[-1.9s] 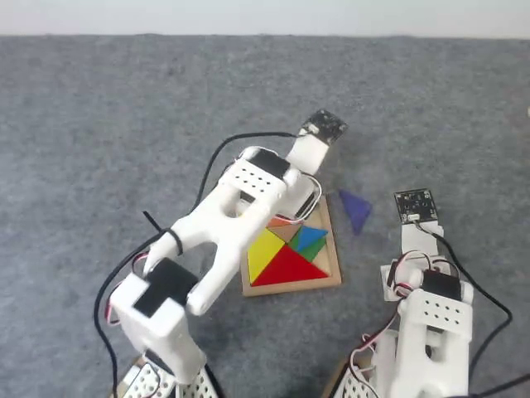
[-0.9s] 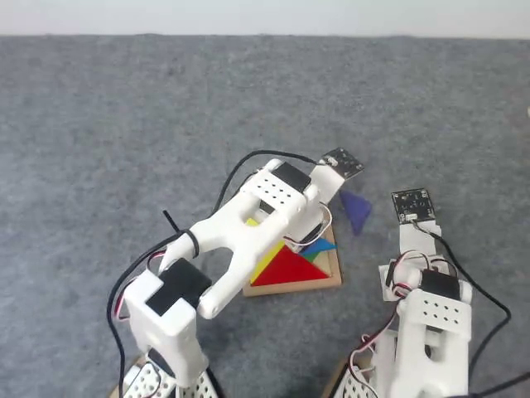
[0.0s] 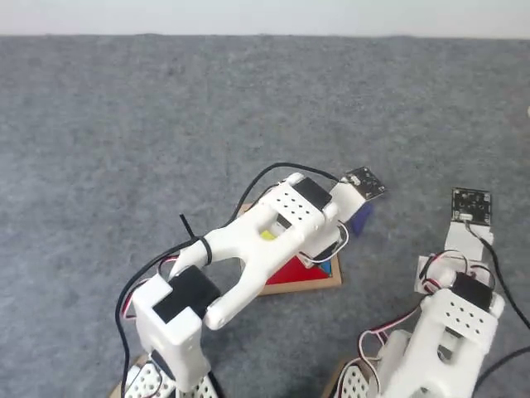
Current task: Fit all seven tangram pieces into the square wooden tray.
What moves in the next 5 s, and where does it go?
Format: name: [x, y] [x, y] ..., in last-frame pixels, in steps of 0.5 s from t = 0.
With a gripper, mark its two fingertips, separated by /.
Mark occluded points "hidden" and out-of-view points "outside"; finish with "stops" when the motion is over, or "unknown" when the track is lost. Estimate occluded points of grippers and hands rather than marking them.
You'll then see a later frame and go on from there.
purple triangle: [356, 210] [356, 210] [356, 210] [356, 210] [356, 210] [356, 210] [356, 210] [359, 216] [361, 217] [366, 224] hidden
left gripper: [314, 244]/[321, 250] [312, 247]/[320, 253] [313, 250]/[321, 257] [321, 245]/[329, 253] [316, 227]/[324, 235] [232, 210]/[245, 213] [188, 202]/[203, 203] stops
right gripper: [445, 245]/[456, 246] [443, 242]/[454, 244] [441, 240]/[453, 242] [441, 240]/[453, 242] [441, 240]/[453, 242] [433, 228]/[444, 229] [374, 208]/[385, 205] [355, 210]/[365, 205] [358, 207]/[367, 203] [365, 203]/[375, 199] [369, 213]/[380, 210]

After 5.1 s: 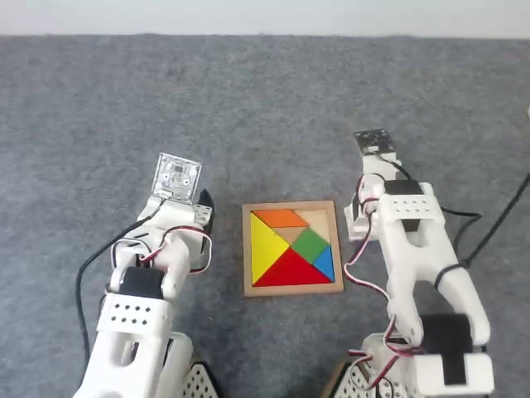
purple triangle: hidden hidden [363, 230] [362, 226] [361, 221] [360, 219] [360, 216] [346, 215] [323, 220] [312, 226] [313, 226]
right gripper: [370, 216]/[381, 213] [365, 222]/[375, 219] [360, 225]/[371, 222] [359, 221]/[370, 217] [358, 216]/[369, 212] [354, 215]/[364, 209] [353, 210]/[363, 205] [337, 210]/[347, 205] [315, 214]/[325, 209] [303, 221]/[313, 214] [304, 221]/[313, 214]

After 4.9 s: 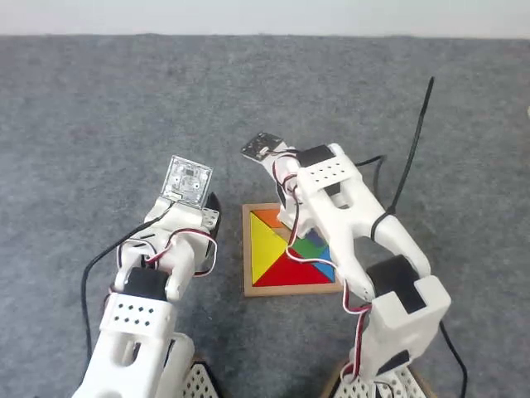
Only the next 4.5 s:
left gripper: [195, 203]/[210, 205] [195, 203]/[210, 205] [195, 203]/[210, 205] [195, 202]/[210, 204] [190, 201]/[205, 203] [172, 210]/[186, 211] [172, 223]/[186, 224] [173, 224]/[187, 226] stops
right gripper: [303, 222]/[312, 216] [307, 217]/[316, 210] [313, 203]/[322, 197] [324, 189]/[334, 183] [364, 226]/[375, 222] [364, 245]/[375, 242] [362, 254]/[373, 251] stops

